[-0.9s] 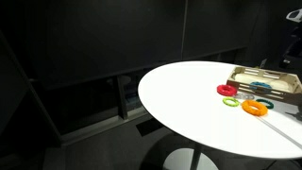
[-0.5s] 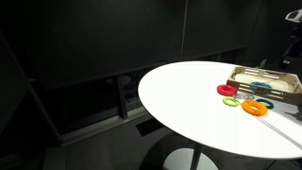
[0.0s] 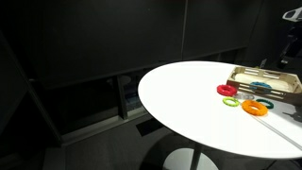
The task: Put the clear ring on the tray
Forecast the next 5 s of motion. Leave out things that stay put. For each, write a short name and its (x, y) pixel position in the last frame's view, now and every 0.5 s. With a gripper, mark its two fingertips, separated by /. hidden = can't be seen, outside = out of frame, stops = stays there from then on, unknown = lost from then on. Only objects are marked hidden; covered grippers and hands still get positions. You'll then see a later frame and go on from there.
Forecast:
clear ring: (244, 96) (244, 96) (244, 96) (244, 96) (244, 96) (244, 96) (243, 96) (243, 90) (243, 80) (244, 66) (246, 63)
gripper: (278, 67)/(279, 69) (269, 64)/(269, 67) (255, 72)/(255, 77) (249, 83)/(249, 90) (245, 89)/(245, 97) (244, 93)/(244, 100) (243, 97)/(243, 100) (241, 94)/(241, 96) (242, 81)/(242, 83) (243, 66)/(242, 67) (245, 64)/(243, 65)

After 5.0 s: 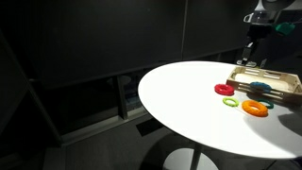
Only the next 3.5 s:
clear ring: (246, 63) (251, 68) (255, 72) (255, 75) (249, 81) (248, 80) (244, 80) (244, 80)
gripper: (245, 64)/(243, 65) (249, 71)/(247, 72) (254, 75)/(252, 77) (257, 75)/(255, 77) (260, 72)/(256, 77) (260, 65)/(254, 70) (264, 56)/(258, 58) (268, 40)/(263, 42)

